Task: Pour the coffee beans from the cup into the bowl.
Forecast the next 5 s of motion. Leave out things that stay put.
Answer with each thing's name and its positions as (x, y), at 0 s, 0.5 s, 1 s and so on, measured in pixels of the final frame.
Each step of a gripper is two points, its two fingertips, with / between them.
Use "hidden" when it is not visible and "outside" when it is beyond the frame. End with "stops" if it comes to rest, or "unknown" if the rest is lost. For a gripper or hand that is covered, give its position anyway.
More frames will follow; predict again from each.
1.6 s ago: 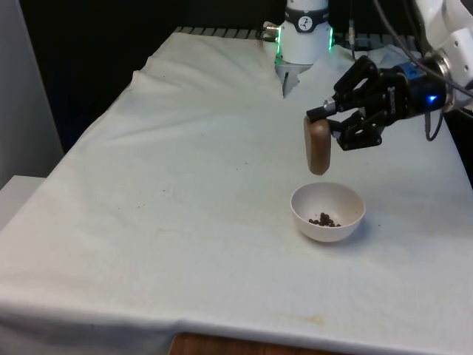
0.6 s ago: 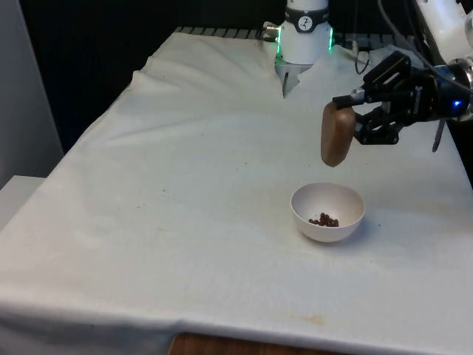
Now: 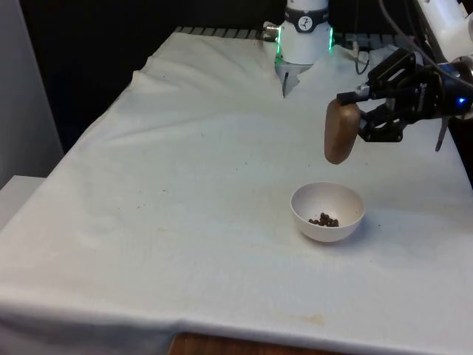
brown wooden cup: (342, 131) (340, 123) (340, 112) (340, 96) (338, 83) (333, 73) (329, 72) (320, 74) (309, 77) (299, 81) (289, 87)
black robot gripper: (338, 99)/(350, 112) (335, 90)/(347, 103) (332, 78)/(345, 91) (332, 62)/(345, 74) (329, 48)/(343, 59) (323, 39)/(336, 49) (319, 37)/(332, 46) (308, 40)/(322, 49) (295, 45)/(310, 53) (283, 50)/(298, 57) (271, 58)/(287, 64)

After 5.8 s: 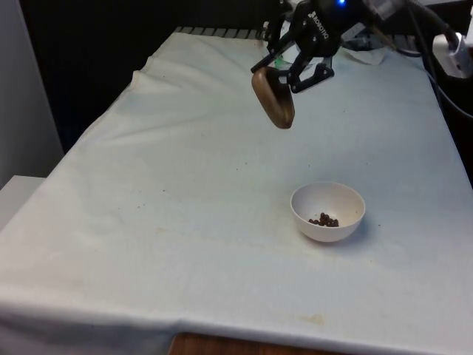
brown wooden cup: (273, 98) (271, 103) (272, 108) (271, 110) (273, 114) (275, 121) (276, 129) (277, 138) (269, 143) (260, 145) (257, 152)
black robot gripper: (253, 71)/(269, 75) (249, 77)/(267, 81) (250, 84)/(268, 88) (248, 89)/(268, 93) (248, 95)/(269, 98) (249, 104)/(270, 107) (250, 114)/(271, 117) (250, 126)/(271, 129) (242, 133)/(264, 135) (233, 138)/(254, 140) (231, 146)/(251, 147)

